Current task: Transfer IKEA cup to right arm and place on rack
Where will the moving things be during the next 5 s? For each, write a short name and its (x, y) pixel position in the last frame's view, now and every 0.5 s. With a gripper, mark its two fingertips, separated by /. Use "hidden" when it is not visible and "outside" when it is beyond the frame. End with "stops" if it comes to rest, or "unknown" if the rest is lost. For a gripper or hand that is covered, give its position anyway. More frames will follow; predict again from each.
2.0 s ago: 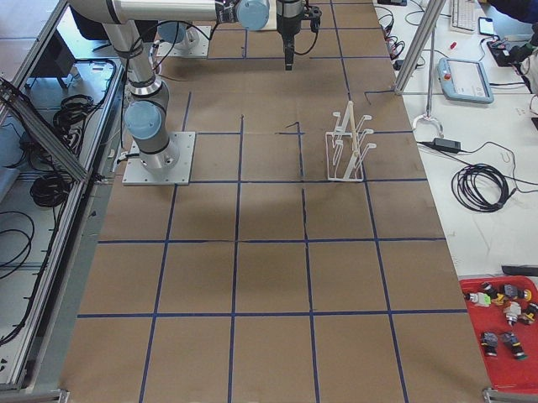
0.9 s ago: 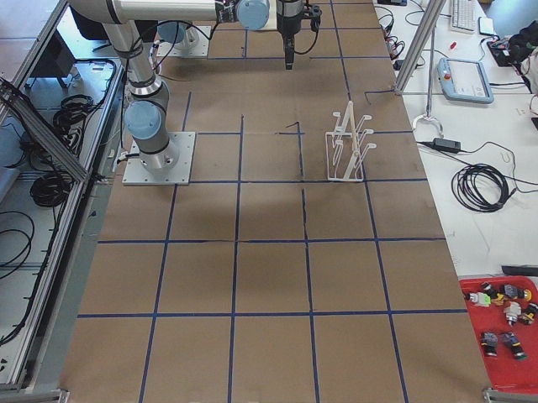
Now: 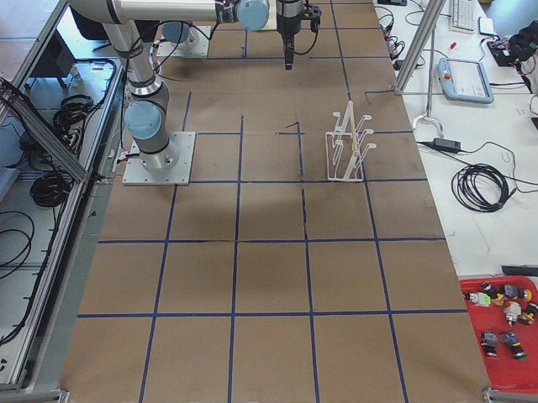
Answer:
robot's left gripper: outside outside outside outside/(286, 1) (287, 7)/(285, 16) (286, 11)/(285, 20) (286, 10)/(286, 19) (286, 13)/(286, 21) (286, 17)/(286, 18) (287, 1)/(287, 1) outside
robot's right gripper: (288, 52)/(289, 69) (289, 52)/(289, 69) (289, 52)/(289, 69) (288, 52)/(289, 69) (289, 52)/(289, 69) (288, 52)/(289, 69) (288, 53)/(288, 70) (299, 54)/(297, 71) (325, 47)/(317, 66) (334, 45)/(324, 65) (327, 32)/(319, 55)

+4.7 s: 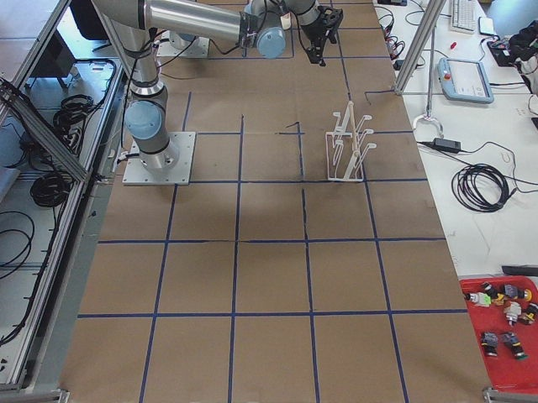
light blue cup: hidden hidden hidden hidden (338, 1) (327, 6) (317, 12) (313, 15) stops
robot's left gripper: outside outside outside outside outside (318, 12)/(318, 12) (310, 14)/(309, 14) (305, 17)/(304, 17) stops
robot's right gripper: (332, 42)/(322, 63) (328, 26)/(320, 50) (316, 25)/(309, 50) (307, 25)/(301, 49) (310, 23)/(302, 45) (311, 23)/(303, 44) (309, 22)/(301, 43) (308, 17)/(300, 37) (313, 14)/(303, 34) (318, 14)/(308, 33) (321, 14)/(311, 32)

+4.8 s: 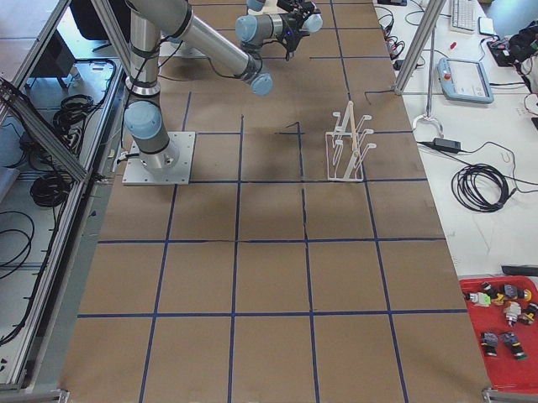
light blue cup: (312, 18) (312, 18) (312, 18) (312, 19) (314, 20) (318, 21) (321, 22) (326, 25) (335, 37) (344, 50) (353, 63)
robot's left gripper: (304, 18)/(304, 18) (304, 17)/(304, 17) (305, 17)/(304, 17) (305, 17)/(304, 17) (305, 16)/(304, 17) (310, 14)/(302, 15) (317, 6)/(301, 9) outside outside outside/(332, 4) outside/(306, 3)
robot's right gripper: (320, 14)/(311, 33) (321, 14)/(312, 32) (321, 13)/(312, 31) (321, 13)/(312, 30) (321, 14)/(314, 28) (321, 14)/(314, 28) (322, 15)/(315, 29) (337, 18)/(329, 33) (344, 27)/(340, 46) (350, 42)/(349, 61) (359, 58)/(359, 75)

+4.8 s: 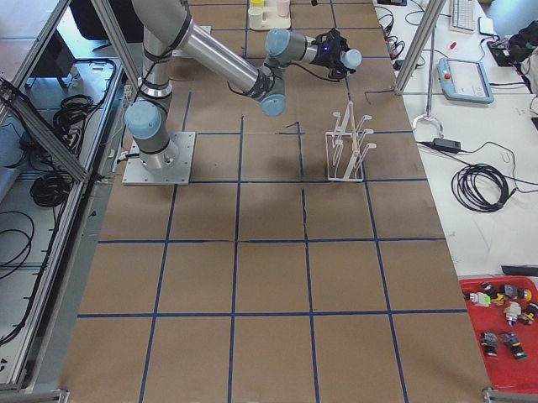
light blue cup: (350, 59) (360, 73) (370, 88) (375, 98) (373, 105) (371, 112) (367, 121) (366, 123) stops
robot's left gripper: outside/(317, 7) outside outside outside outside outside outside/(255, 8) (255, 9)/(255, 18) (256, 13)/(255, 21) (256, 14)/(256, 22) (256, 18)/(255, 20)
robot's right gripper: (355, 53)/(355, 71) (367, 69)/(369, 84) (374, 83)/(377, 97) (382, 92)/(386, 106) (381, 99)/(384, 113) (377, 103)/(380, 117) (375, 103)/(377, 120) (375, 100)/(378, 119) (377, 82)/(381, 101) (364, 49)/(367, 70) (343, 30)/(342, 56)

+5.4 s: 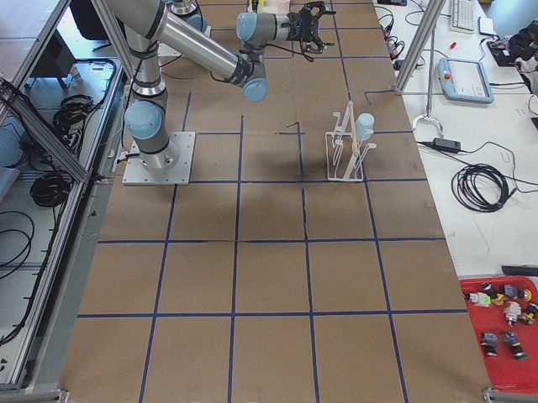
white cup: (256, 10) hidden hidden hidden hidden hidden (324, 8) (321, 10) (317, 13) (313, 15) (312, 16)
robot's left gripper: (258, 15)/(258, 15) outside outside outside outside outside (316, 6)/(316, 6) (308, 12)/(308, 12) (305, 16)/(304, 16) stops
robot's right gripper: (335, 15)/(333, 43) (332, 18)/(326, 44) (331, 17)/(323, 41) (332, 16)/(323, 39) (333, 16)/(324, 39) (333, 17)/(324, 40) (333, 16)/(324, 39) (332, 23)/(321, 45) (327, 18)/(315, 39) (321, 18)/(306, 37) (314, 11)/(299, 30)

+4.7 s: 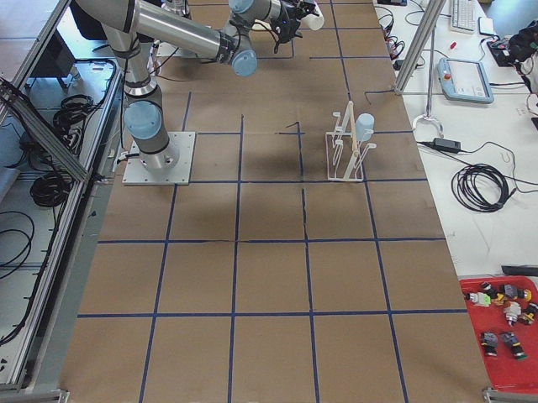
white cup: (312, 16) (312, 16) (313, 17) (313, 17) (313, 17) (314, 18) (315, 17) (315, 17) (316, 17) (318, 19) (331, 30)
robot's left gripper: (304, 16)/(304, 16) (304, 16)/(303, 16) (304, 16)/(303, 16) (304, 16)/(303, 16) (304, 16)/(303, 16) (304, 15)/(303, 15) (304, 15)/(303, 15) (306, 14)/(303, 15) (311, 11)/(296, 14) (317, 2)/(299, 5) outside
robot's right gripper: (318, 17)/(303, 36) (314, 8)/(299, 26) (317, 8)/(302, 26) (323, 9)/(308, 27) (326, 12)/(311, 29) (326, 13)/(311, 30) (325, 14)/(313, 28) (324, 15)/(313, 27) (324, 14)/(313, 27) (327, 16)/(316, 28) (341, 26)/(330, 40)

